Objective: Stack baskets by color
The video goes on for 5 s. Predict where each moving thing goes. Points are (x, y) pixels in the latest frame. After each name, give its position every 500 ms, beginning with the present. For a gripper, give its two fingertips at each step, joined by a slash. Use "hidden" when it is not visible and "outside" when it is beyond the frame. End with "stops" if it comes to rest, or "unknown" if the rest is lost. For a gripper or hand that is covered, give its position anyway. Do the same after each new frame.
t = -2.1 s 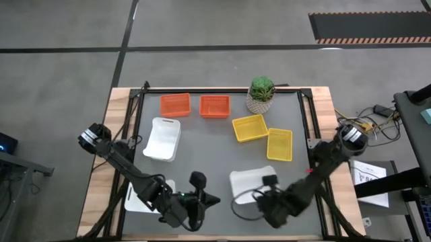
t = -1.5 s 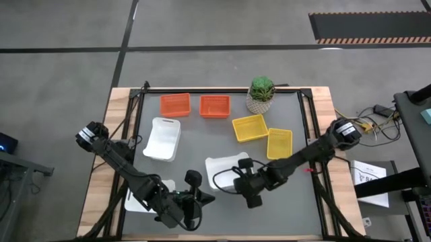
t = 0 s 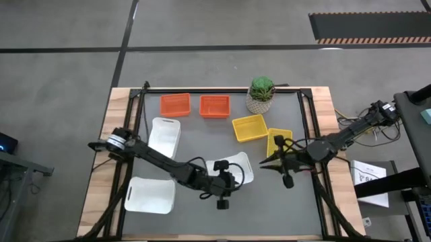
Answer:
white plastic basket: (230, 170) (229, 169) (219, 171) (203, 173) (178, 180) (151, 188) (146, 190) (148, 192) (150, 197) stops
robot's left gripper: (239, 184)/(239, 188) (243, 177)/(244, 184) (239, 182)/(239, 182) (214, 192)/(214, 192) (177, 207)/(177, 207) (155, 207)/(155, 207) (149, 211)/(149, 211) (154, 210)/(154, 210) (152, 212)/(152, 212) (151, 214)/(151, 214) (144, 219)/(144, 220)

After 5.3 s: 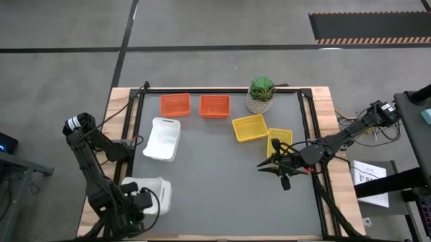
robot's left gripper: (143, 212)/(144, 217) (142, 213)/(142, 220) (172, 190)/(172, 191) (170, 197)/(170, 197) (172, 193)/(172, 193) (188, 170)/(188, 170) (212, 159)/(212, 159) (213, 141)/(213, 141) (197, 132)/(197, 132) (179, 124)/(179, 124) (178, 124)/(178, 124)
robot's right gripper: (258, 170)/(257, 167) (258, 170)/(257, 167) (258, 170)/(257, 167) (258, 170)/(257, 167) (258, 170)/(257, 167) (258, 170)/(257, 167) (255, 158)/(255, 156) (245, 138)/(245, 136) (223, 121)/(223, 121) (199, 107)/(199, 107) (184, 109)/(184, 103)

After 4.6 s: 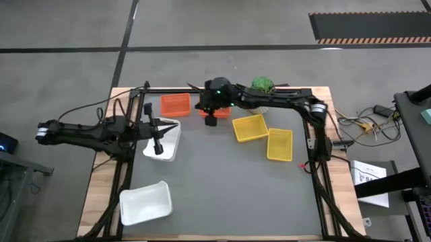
orange plastic basket: (175, 105) (175, 105) (175, 105) (175, 105) (175, 105) (180, 101) (187, 94) (195, 93) (204, 97) (213, 100) (215, 104)
robot's right gripper: (195, 107)/(195, 106) (182, 111)/(183, 103) (182, 114)/(181, 105) (184, 114)/(183, 105) (184, 112)/(183, 107) (186, 112)/(186, 112) (189, 100)/(189, 100) (211, 100)/(211, 100) (218, 104)/(218, 104) (223, 108)/(223, 108) (223, 113)/(224, 110)

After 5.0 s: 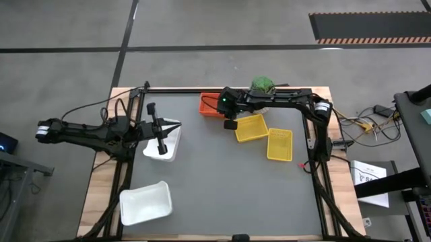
yellow plastic basket: (279, 145) (279, 145) (280, 145) (280, 145) (280, 145) (281, 145) (281, 147) (272, 154) (255, 138) (240, 126) (241, 128)
yellow plastic basket: (250, 128) (250, 128) (250, 128) (250, 128) (250, 128) (248, 128) (241, 130) stops
robot's right gripper: (223, 113)/(224, 110) (226, 114)/(227, 108) (231, 126)/(232, 121) (262, 142)/(268, 138) (263, 149)/(269, 147) (266, 152)/(272, 150) (273, 158)/(274, 158) (274, 166)/(274, 166) (251, 143)/(251, 143) (246, 137)/(246, 137) (244, 135)/(244, 135)

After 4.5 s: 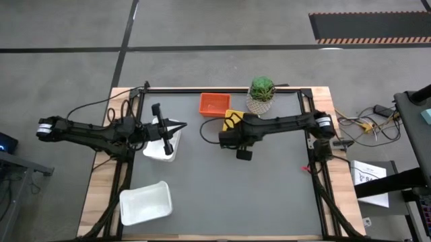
robot's left gripper: (186, 124)/(186, 124) (187, 124)/(187, 124) (187, 124)/(187, 124) (187, 124)/(187, 124) (187, 124)/(187, 124) (189, 123)/(189, 123) (200, 164)/(200, 164) (164, 210)/(164, 210) (156, 226)/(156, 226) (151, 220)/(152, 224) (150, 213)/(152, 221)
robot's right gripper: (246, 137)/(246, 137) (244, 135)/(244, 135) (243, 138)/(244, 135) (241, 139)/(243, 135) (231, 143)/(231, 143) (239, 138)/(239, 138) (248, 133)/(248, 133) (247, 136)/(247, 135) (247, 138)/(247, 138) (248, 146)/(248, 146) (249, 147)/(249, 147)

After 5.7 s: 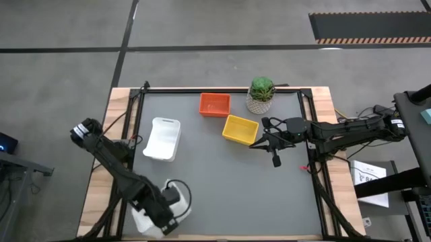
white plastic basket: (160, 209) (187, 159) (167, 134) (158, 135) (151, 136) (154, 132) (156, 133) (161, 136) (164, 136) stops
white plastic basket: (160, 210) (187, 160) (167, 135) (158, 136) (152, 136) (155, 133) (157, 135) (161, 137) (164, 138) stops
robot's left gripper: (169, 218)/(169, 218) (191, 174)/(191, 174) (181, 133)/(181, 133) (174, 130)/(174, 130) (167, 136)/(167, 136) (171, 131)/(171, 131) (174, 132)/(174, 132) (173, 133)/(175, 133) (189, 129)/(191, 134) (191, 152)/(191, 152) (179, 151)/(179, 151)
robot's right gripper: (249, 147)/(249, 147) (249, 148)/(249, 148) (249, 148)/(249, 148) (249, 146)/(249, 146) (249, 146)/(249, 146) (249, 146)/(249, 146) (250, 147)/(250, 147) (250, 147)/(250, 147) (250, 148)/(250, 148) (251, 143)/(251, 143) (261, 141)/(261, 141)

